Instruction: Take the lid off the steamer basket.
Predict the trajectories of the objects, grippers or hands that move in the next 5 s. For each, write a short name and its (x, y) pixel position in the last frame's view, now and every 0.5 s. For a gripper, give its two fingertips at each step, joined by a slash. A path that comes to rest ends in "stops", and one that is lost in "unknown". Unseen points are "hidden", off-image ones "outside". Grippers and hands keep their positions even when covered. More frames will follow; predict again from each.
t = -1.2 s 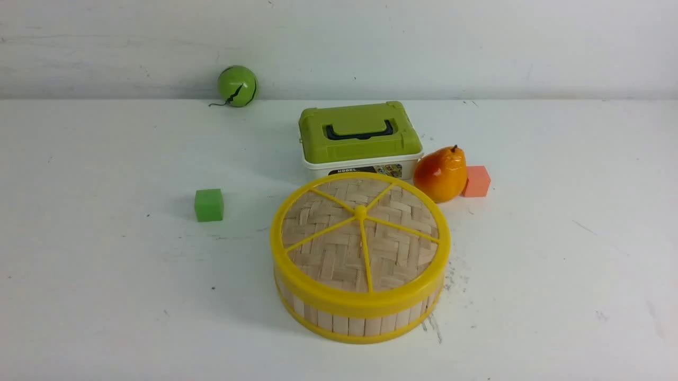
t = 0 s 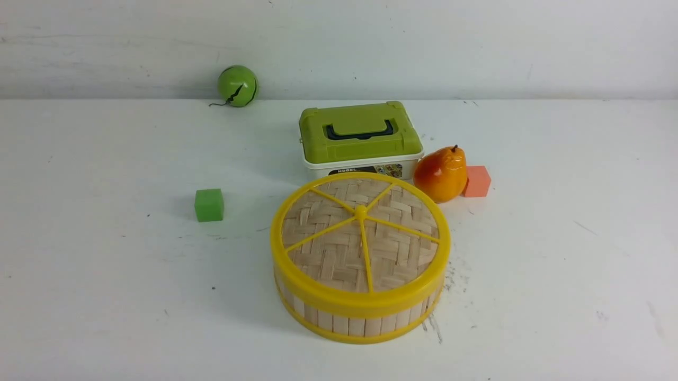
yellow-rimmed woven steamer lid: (361, 240) (361, 240) (361, 240) (361, 240) (361, 240) (361, 240) (361, 240) (382, 192) (520, 210) (573, 269) (555, 279)
robot's right gripper: outside outside outside outside (586, 189)/(586, 188) (381, 156)/(385, 154) (336, 208)/(361, 194) (347, 184)/(355, 180) (565, 155)/(575, 153) (557, 225)/(566, 225) (535, 235)/(557, 236)

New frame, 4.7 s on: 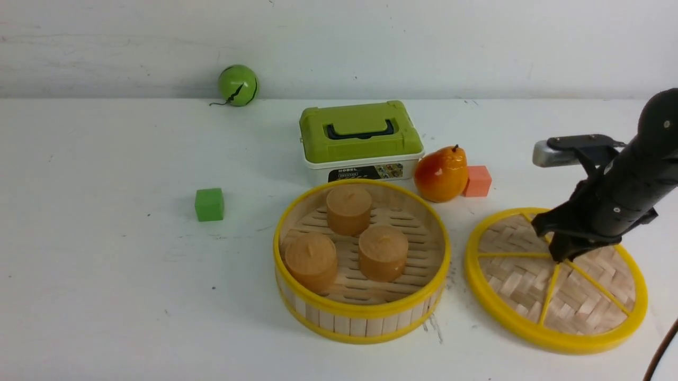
robot's right gripper: (544, 239)/(553, 239) (545, 190)/(574, 193) outside outside outside outside outside outside stops

